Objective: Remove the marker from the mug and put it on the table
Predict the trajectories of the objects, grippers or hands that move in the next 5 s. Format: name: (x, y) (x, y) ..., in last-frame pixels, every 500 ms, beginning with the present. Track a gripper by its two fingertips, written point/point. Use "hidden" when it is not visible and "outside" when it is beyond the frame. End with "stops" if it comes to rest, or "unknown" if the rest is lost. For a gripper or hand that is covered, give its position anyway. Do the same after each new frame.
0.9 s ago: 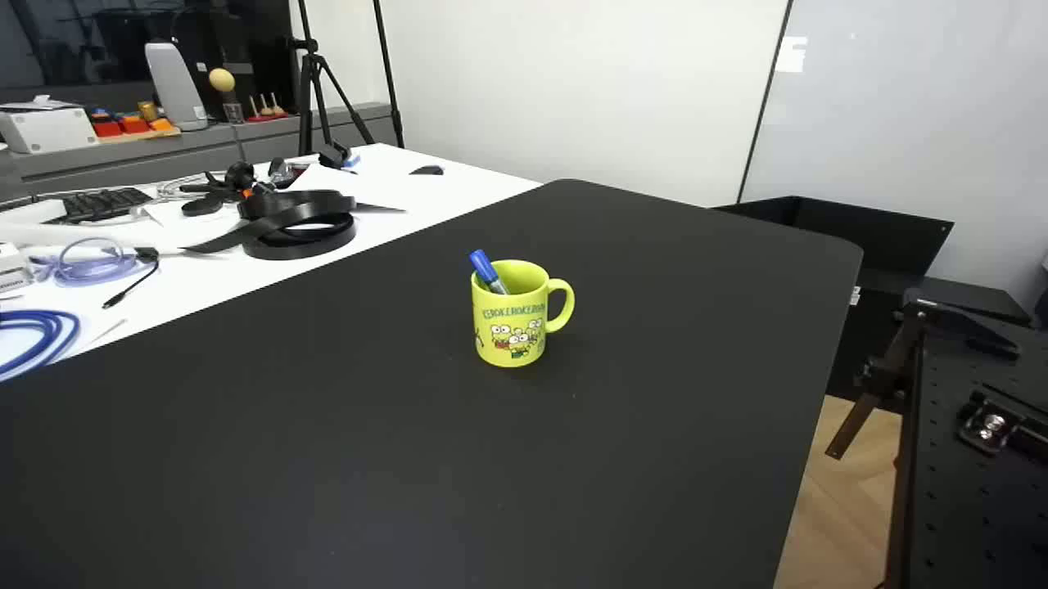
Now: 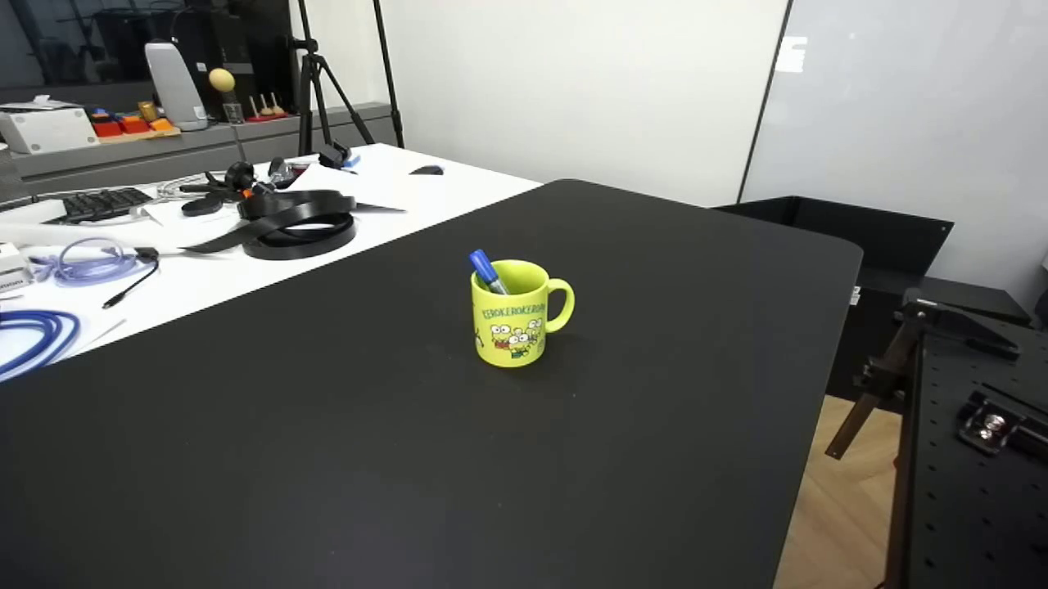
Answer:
blue-capped marker: (506, 301) (506, 301) (506, 301) (506, 301) (506, 301) (506, 301) (506, 301) (506, 301) (507, 301) (507, 293) (505, 275)
gripper: outside outside outside (605, 68)/(566, 100) (512, 160)/(460, 179) (508, 183)/(458, 204) (535, 218)/(494, 246) (521, 231)/(486, 264) (496, 239)/(471, 265) (485, 253)/(477, 262) (482, 249)/(473, 257)

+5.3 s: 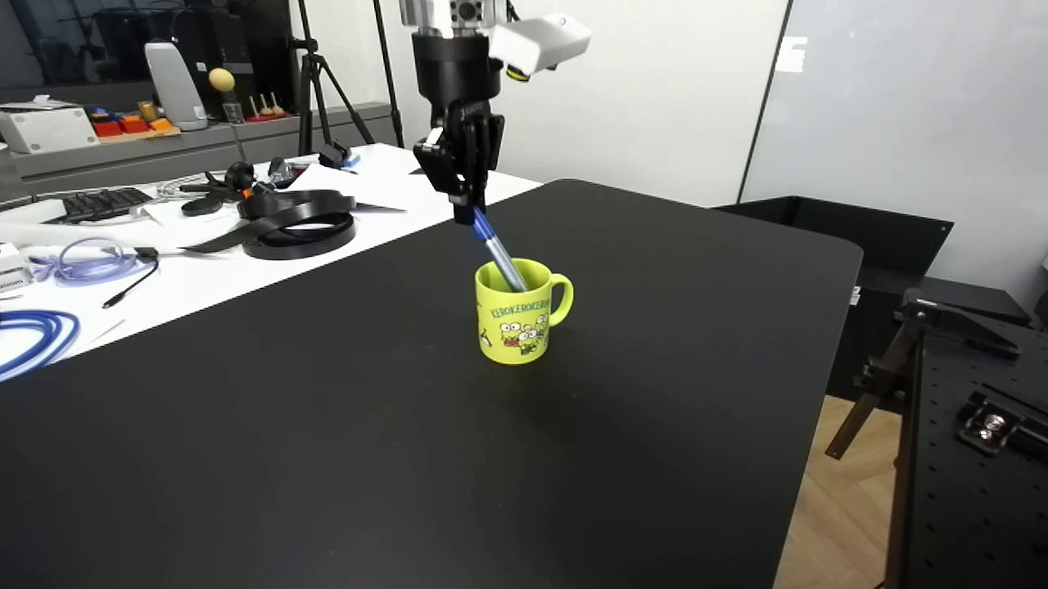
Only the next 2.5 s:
blue-capped marker: (504, 263) (511, 255) (517, 247) (510, 290) (501, 342) (486, 402)
gripper: (475, 213)/(466, 221) (491, 155)/(481, 162) (478, 189)/(467, 195) (465, 258)/(455, 267) (459, 298)/(450, 307) (480, 309)/(462, 331)

